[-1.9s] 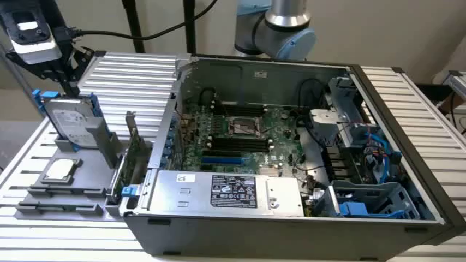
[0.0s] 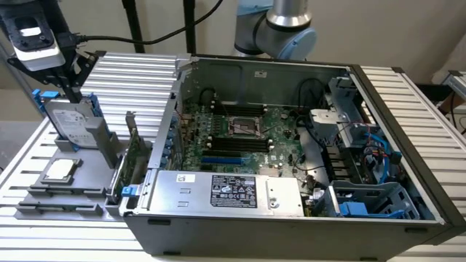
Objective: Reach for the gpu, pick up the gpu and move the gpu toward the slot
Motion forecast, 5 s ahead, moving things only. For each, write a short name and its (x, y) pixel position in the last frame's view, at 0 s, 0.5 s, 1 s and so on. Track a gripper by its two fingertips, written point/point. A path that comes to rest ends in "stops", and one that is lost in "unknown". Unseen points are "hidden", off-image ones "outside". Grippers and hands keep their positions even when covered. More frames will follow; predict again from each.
black two-finger gripper: (74, 103)/(79, 102) (78, 109)/(83, 108) (83, 114)/(88, 113) (92, 120)/(97, 118) (98, 124)/(103, 123) (102, 126)/(107, 125) (105, 129)/(110, 127) (105, 129)/(110, 127) (103, 128)/(112, 127) (98, 128)/(117, 127) (97, 130)/(119, 130)

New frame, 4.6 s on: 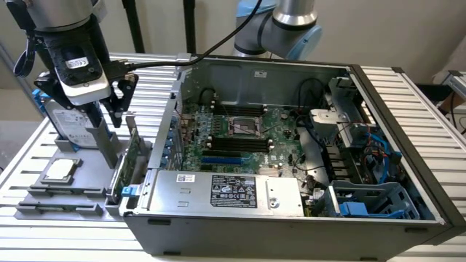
black two-finger gripper: (98, 127)/(118, 127) (97, 130)/(119, 131) (97, 133)/(120, 134) (97, 136)/(121, 137) (99, 141)/(123, 142) (101, 146)/(125, 147) (104, 152)/(127, 152) (108, 159)/(130, 158) (112, 164)/(132, 162) (114, 167)/(135, 164) (117, 167)/(137, 166)

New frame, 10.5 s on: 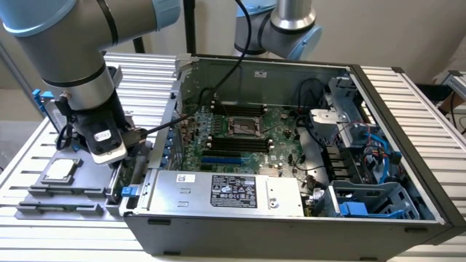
green graphics card: (126, 165) (126, 165) (126, 165) (125, 164) (124, 163) (121, 160) (118, 157) (114, 152) (111, 146) (109, 139) (112, 130)
black two-finger gripper: (124, 167)/(133, 167) (124, 167)/(133, 167) (123, 167)/(132, 167) (123, 165)/(131, 166) (120, 163)/(130, 164) (117, 159)/(127, 160) (113, 154)/(123, 154) (109, 148)/(119, 148) (105, 140)/(116, 140) (102, 131)/(114, 132) (104, 121)/(116, 122)

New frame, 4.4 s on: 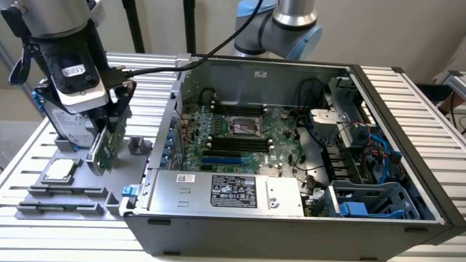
green graphics card: (108, 141) (111, 132) (114, 123) (119, 114) (132, 107) (147, 104) (162, 104) (177, 105) (193, 105) (209, 105) (224, 105)
black two-finger gripper: (102, 133)/(114, 134) (104, 123)/(116, 124) (106, 112)/(118, 114) (110, 102)/(123, 103) (124, 91)/(138, 92) (140, 88)/(154, 89) (156, 87)/(170, 88) (173, 88)/(186, 90) (189, 90)/(203, 91) (204, 90)/(218, 91) (218, 90)/(231, 91)

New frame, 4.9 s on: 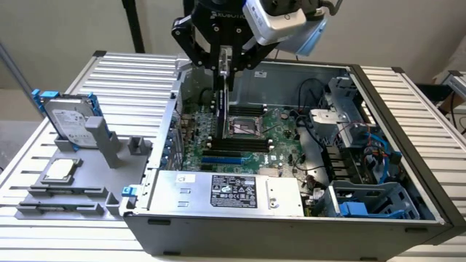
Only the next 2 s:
green graphics card: (223, 105) (228, 105) (233, 104) (239, 104) (244, 104)
black two-finger gripper: (217, 90)/(230, 91) (222, 91)/(235, 92) (228, 92)/(241, 92) (233, 92)/(246, 93) (239, 93)/(251, 94)

